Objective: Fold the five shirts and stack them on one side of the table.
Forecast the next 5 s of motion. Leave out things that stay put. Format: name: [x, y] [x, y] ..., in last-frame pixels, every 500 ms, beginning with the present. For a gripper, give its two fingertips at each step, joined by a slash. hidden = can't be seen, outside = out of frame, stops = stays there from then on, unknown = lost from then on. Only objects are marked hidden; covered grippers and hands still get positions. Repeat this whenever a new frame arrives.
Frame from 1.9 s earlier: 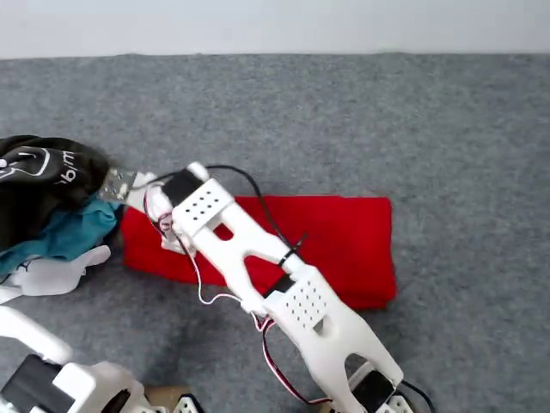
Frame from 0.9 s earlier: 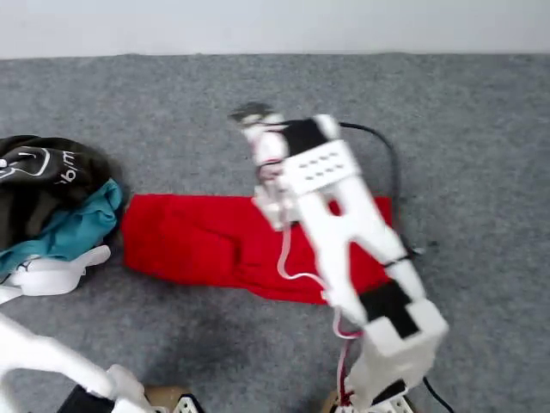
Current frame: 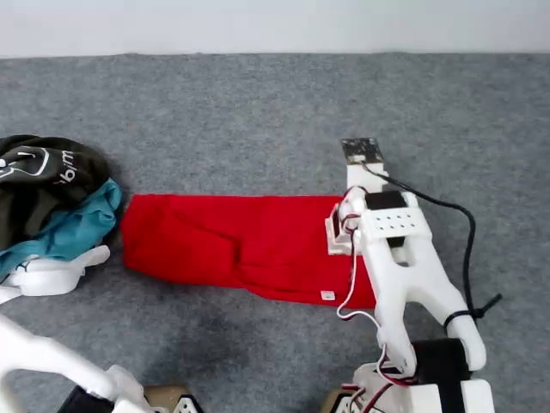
red shirt: [262, 247] [262, 247] [295, 248] [327, 249] [345, 249] [302, 247] [281, 244] [278, 242] [276, 241] [271, 238] [271, 238]
right gripper: [336, 243]/[362, 240] [342, 252]/[368, 250] [378, 250]/[397, 247] [413, 247]/[426, 245] [422, 243]/[429, 240] [322, 233]/[329, 229] [256, 235]/[263, 230] [227, 228]/[235, 222] [227, 230]/[240, 220] [216, 268]/[227, 257] [253, 237]/[266, 228]

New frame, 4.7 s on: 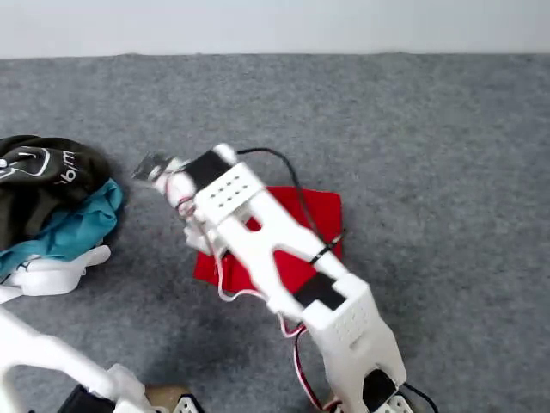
red shirt: [271, 238] [271, 238] [271, 238] [271, 238] [271, 238] [272, 238] [276, 239] [278, 239] [280, 240] stops
left gripper: outside outside [24, 271]/[37, 271] [26, 270]/[40, 270] [29, 270]/[43, 270] [34, 269]/[47, 269] [36, 270]/[50, 270] stops
right gripper: [211, 250]/[223, 239] [281, 228]/[294, 220] [335, 212]/[348, 205] [323, 216]/[336, 208] [313, 215]/[324, 208] [312, 211]/[321, 206] [317, 212]/[326, 207] [312, 228]/[322, 222] [304, 241]/[314, 235] [291, 245]/[301, 239] [258, 262]/[267, 255]

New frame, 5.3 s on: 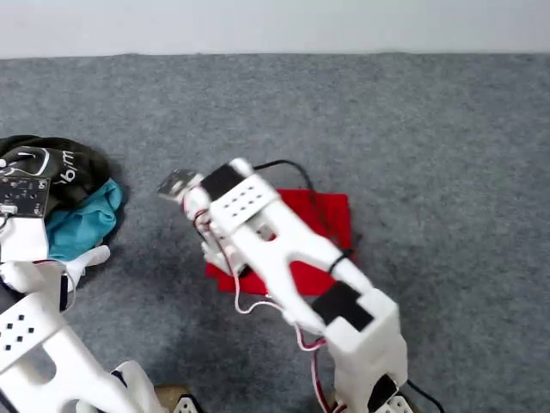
red shirt: [281, 241] [281, 241] [281, 241] [287, 245] [308, 241] [323, 227] [321, 221] [319, 215] [317, 210] [316, 206] [374, 227]
left gripper: [41, 274]/[55, 274] [37, 275]/[51, 275] [26, 282]/[40, 282] [24, 281]/[38, 281] [24, 281]/[38, 281] [26, 282]/[39, 282] [30, 284]/[43, 284] [34, 285]/[47, 285] stops
right gripper: [237, 272]/[247, 264] [290, 256]/[302, 250] [315, 272]/[333, 262] [323, 280]/[338, 272] [357, 260]/[366, 252] [383, 220]/[390, 214] [364, 210]/[374, 210] [345, 199]/[358, 206] [334, 193]/[347, 203] [336, 195]/[344, 200] [390, 205]/[397, 208]

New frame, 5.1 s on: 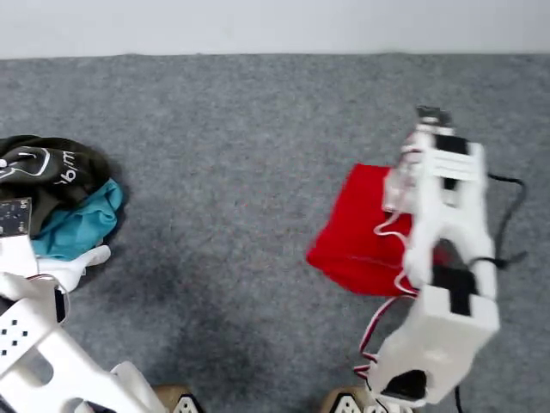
red shirt: [386, 231] [483, 243] [507, 246] [508, 251] [508, 256] stops
dark olive shirt with white print: [41, 185] [41, 185] [41, 185] [41, 185] [41, 185] [41, 185] [41, 185] [46, 184] [69, 177] [93, 171] [125, 173]
left gripper: [36, 286]/[50, 286] [39, 288]/[52, 288] [40, 288]/[53, 288] [38, 287]/[52, 287] [35, 285]/[49, 285] [30, 282]/[45, 282] [14, 265]/[35, 267] [6, 231]/[25, 238] [39, 212]/[53, 218] [71, 193]/[82, 198] [106, 185]/[115, 191]
right gripper: [400, 207]/[408, 210] [484, 229]/[492, 227] [506, 237]/[515, 235] [507, 246]/[519, 245] [500, 261]/[514, 262] [488, 276]/[504, 278] [461, 293]/[477, 296] [444, 313]/[459, 318] stops

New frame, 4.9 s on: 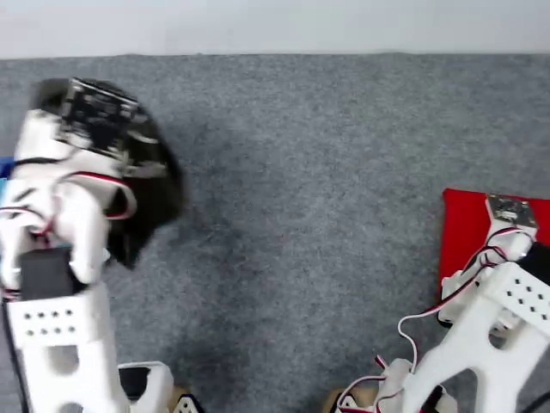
dark olive shirt with white print: [112, 166] [177, 200] [243, 234] [283, 254] [283, 254] [283, 254] [283, 253] [284, 252] [274, 239] [259, 217] [243, 196]
left gripper: [96, 178]/[105, 182] [143, 215]/[154, 224] [190, 251]/[204, 266] [222, 282]/[235, 304] [231, 297]/[240, 328] [240, 285]/[251, 314] [247, 279]/[257, 303] [252, 279]/[259, 292] [234, 246]/[239, 254] [200, 191]/[207, 198] [167, 136]/[174, 142]
right gripper: [443, 314]/[457, 319] [443, 314]/[457, 319] [443, 314]/[457, 319] [443, 314]/[457, 319] [442, 315]/[456, 320] [437, 321]/[453, 326] [436, 324]/[451, 329] [436, 324]/[451, 329] [435, 323]/[450, 328] stops

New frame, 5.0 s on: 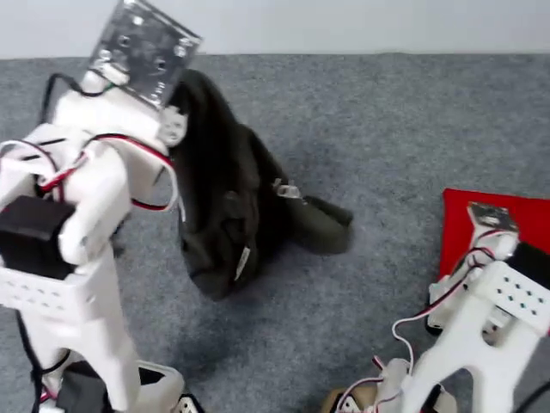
dark olive shirt with white print: [243, 196] [252, 215] [260, 234] stops
left gripper: [167, 136]/[174, 142] [208, 157]/[221, 170] [248, 179]/[268, 199] [209, 169]/[234, 181] [138, 175]/[163, 182] [129, 172]/[153, 178] [133, 180]/[156, 187] stops
right gripper: [431, 321]/[447, 326] [422, 302]/[438, 305] [412, 283]/[430, 283] [396, 281]/[414, 278] [336, 264]/[356, 256] [313, 262]/[333, 250] [315, 265]/[334, 253] [326, 258]/[345, 246] [334, 257]/[344, 250] [345, 253]/[353, 248] [346, 246]/[354, 241]

